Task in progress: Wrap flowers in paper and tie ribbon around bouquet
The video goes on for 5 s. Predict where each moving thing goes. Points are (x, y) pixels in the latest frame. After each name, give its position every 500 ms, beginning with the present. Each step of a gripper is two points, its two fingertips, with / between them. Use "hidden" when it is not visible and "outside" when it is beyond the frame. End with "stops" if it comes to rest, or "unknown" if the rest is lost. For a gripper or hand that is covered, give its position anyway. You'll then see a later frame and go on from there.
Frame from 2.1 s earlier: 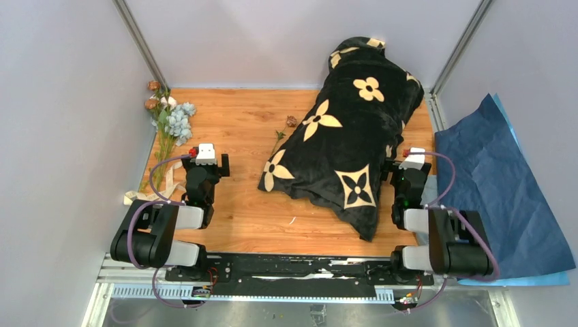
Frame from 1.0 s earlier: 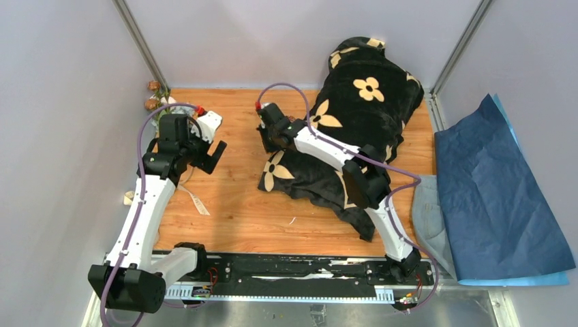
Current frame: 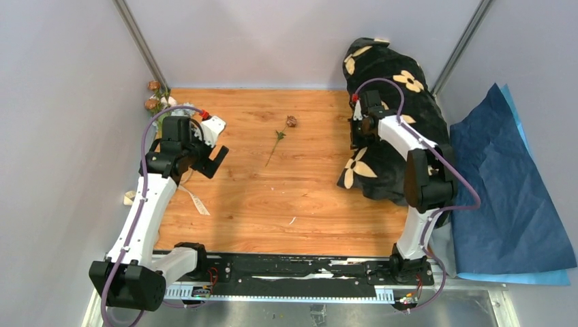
blue wrapping paper: (507, 198) (507, 198) (507, 198) (507, 198) (505, 184) (501, 156) (498, 127) (458, 95) (382, 95) (371, 93) (336, 102)
single short brown rose: (282, 137) (282, 137) (282, 137) (282, 137) (282, 137) (282, 137) (282, 137) (282, 137) (282, 137) (279, 140) (237, 129)
robot's left gripper: (194, 149)/(217, 164) (199, 149)/(220, 165) (203, 145)/(224, 161) (209, 149)/(229, 163) (210, 150)/(229, 164) (210, 150)/(230, 165) (210, 150)/(229, 165) (227, 149)/(244, 164) (264, 140)/(279, 153) (279, 138)/(280, 139) (217, 115)/(217, 115)
robot's right gripper: (353, 147)/(353, 147) (452, 89)/(487, 91) (478, 128)/(513, 122) (489, 139)/(526, 136) (482, 138)/(517, 135) (477, 136)/(497, 134) (500, 118)/(500, 118) (409, 44)/(409, 44) (373, 77)/(373, 77) (401, 59)/(401, 59) (333, 80)/(333, 80)

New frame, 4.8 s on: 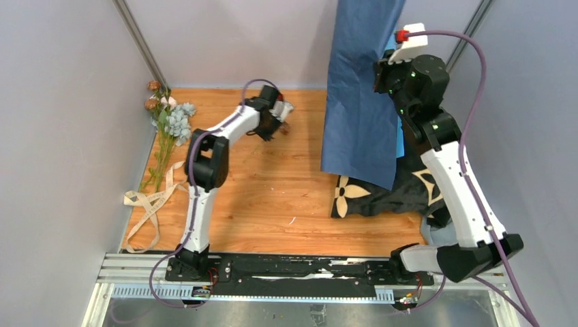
blue wrapping paper: (365, 94) (294, 113) (255, 144) (258, 149) (259, 151) (259, 170) (252, 178) stops
single short brown rose: (275, 144) (182, 108) hidden (184, 146) (203, 172) (211, 138) (227, 129) (256, 156) (264, 165) stops
robot's left gripper: (266, 139)/(266, 139) (180, 117)/(180, 117) (164, 135)/(164, 135) (184, 153)/(184, 153) (199, 181)/(199, 181) (202, 143)/(202, 143) (228, 127)/(228, 127) (263, 168)/(263, 168) (238, 141)/(260, 142) (161, 123)/(180, 126) (168, 138)/(168, 138)
robot's right gripper: (373, 63)/(373, 63) (255, 129)/(255, 129) (214, 228)/(216, 204) (296, 122)/(313, 110) (309, 168)/(322, 159) (265, 233)/(273, 219) (288, 185)/(301, 176) (303, 182)/(319, 177) (303, 183)/(319, 177) (297, 180)/(313, 173) (295, 182)/(310, 174)

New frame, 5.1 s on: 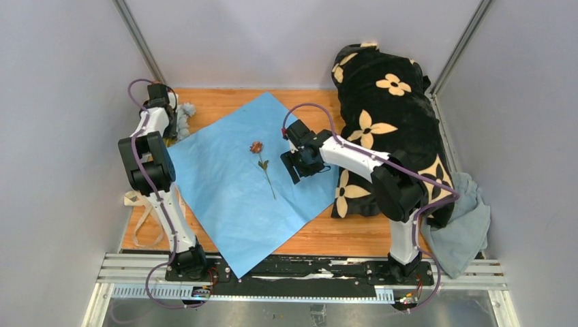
long orange rose stem: hidden (154, 90) (180, 70) (195, 80) (200, 114) (207, 117) (207, 113) (206, 112) (222, 122) stops
pale pink flower stem: (164, 136) (166, 129) (174, 132) (178, 134) (178, 134) hidden hidden (178, 134) (178, 134) (198, 134) (207, 124)
thin green sprig: hidden hidden (194, 56) (200, 61) (210, 70) (230, 82) (235, 81) (238, 83) (249, 92) (253, 95) (256, 128)
robot's left gripper: (166, 137)/(166, 137) (145, 87)/(145, 87) (186, 63)/(186, 63) (231, 91)/(231, 91) (228, 106)/(228, 106) (237, 124)/(237, 124) (240, 129)/(240, 129) (238, 133)/(238, 133) (214, 131)/(234, 142) (191, 158)/(209, 147) (217, 148)/(217, 148)
robot's right gripper: (295, 182)/(310, 174) (292, 174)/(307, 165) (246, 146)/(260, 134) (219, 137)/(233, 129) (250, 163)/(255, 150) (241, 129)/(255, 130) (207, 132)/(216, 135) (206, 134)/(208, 134) (219, 141)/(219, 141) (223, 139)/(223, 139) (224, 144)/(224, 144)

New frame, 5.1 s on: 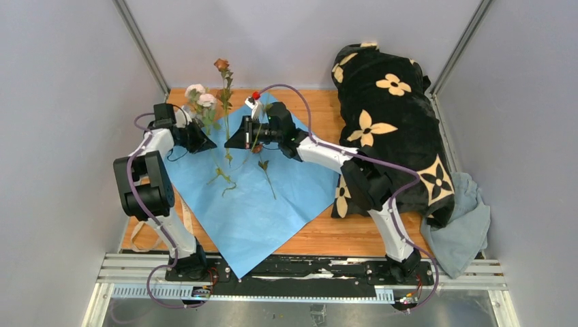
long orange rose stem: (224, 122) (257, 100) (259, 110) (247, 147) (248, 152) (248, 153) (248, 153) (248, 153) (248, 153) (246, 155) (246, 158)
pale pink flower stem: (208, 122) (183, 93) (161, 71) (182, 90) (195, 102) (214, 107) (234, 112) (244, 119) (249, 126) (252, 152) (262, 153)
thin green sprig: (256, 133) (293, 132) (292, 130) (262, 127) (277, 130) (289, 141) (290, 146) (289, 146) (289, 146) (284, 146) (284, 145)
robot's left gripper: (215, 145)/(215, 145) (194, 119)/(194, 119) (166, 103)/(166, 103) (182, 124)/(182, 124) (191, 133)/(191, 133) (215, 138)/(215, 138) (238, 143)/(238, 143) (242, 146)/(242, 146) (218, 145)/(239, 153) (152, 148)/(170, 151) (162, 135)/(174, 137)
robot's right gripper: (226, 144)/(226, 144) (250, 133)/(250, 133) (259, 147)/(259, 147) (253, 159)/(260, 157) (282, 124)/(296, 120) (341, 101)/(359, 93) (255, 111)/(270, 108) (233, 117)/(237, 117) (246, 131)/(246, 131) (262, 147)/(272, 146) (276, 137)/(287, 135)

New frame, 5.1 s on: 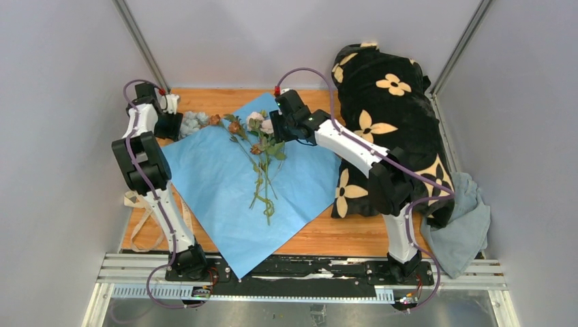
light blue flower stem: (178, 144) (181, 142) (160, 101) (155, 86) (173, 107) (185, 118) (188, 118) (199, 95) (196, 93) (230, 60) (251, 99)
cream ribbon: (154, 205) (155, 203) (160, 177) (161, 163) (163, 170) (163, 174) (163, 174) (165, 172) (164, 170) (164, 167) (158, 172)
robot's left gripper: (165, 138)/(179, 140) (183, 142)/(192, 145) (165, 113)/(165, 113) (145, 69)/(145, 69) (176, 108)/(176, 108) (178, 110)/(178, 110) (164, 115)/(185, 106) (166, 138)/(186, 148) (180, 123)/(195, 131) (154, 132)/(154, 132) (109, 132)/(109, 132)
robot's right gripper: (276, 138)/(287, 135) (280, 150)/(291, 146) (281, 150)/(291, 147) (276, 151)/(286, 147) (194, 144)/(201, 137) (191, 145)/(201, 139) (193, 154)/(193, 154) (207, 131)/(207, 131) (203, 132)/(203, 132) (227, 112)/(227, 112) (249, 148)/(249, 148)

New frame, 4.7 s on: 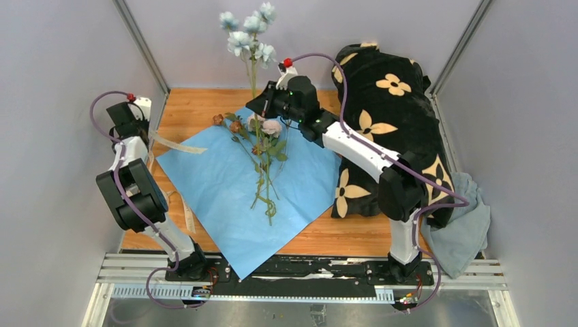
light blue flower stem: (252, 62) (250, 117) (249, 140) stops
cream ribbon: (163, 167) (156, 175) (152, 180) stops
robot's left gripper: (136, 136)/(136, 136) (103, 134)/(113, 133) (117, 141)/(142, 143) (202, 158)/(214, 166) (223, 136)/(233, 145) (216, 144)/(229, 154) (261, 168)/(268, 186) (242, 169)/(251, 188) (231, 167)/(242, 186) (231, 169)/(241, 189) (235, 176)/(240, 198)
robot's right gripper: (247, 106)/(247, 106) (249, 164)/(254, 164) (285, 155)/(290, 154) (304, 161)/(305, 160) (306, 135)/(308, 135) (329, 150)/(340, 149) (327, 192)/(339, 192) (301, 230)/(309, 217) (309, 232)/(298, 217) (297, 218)/(296, 216) (295, 206)/(295, 206)

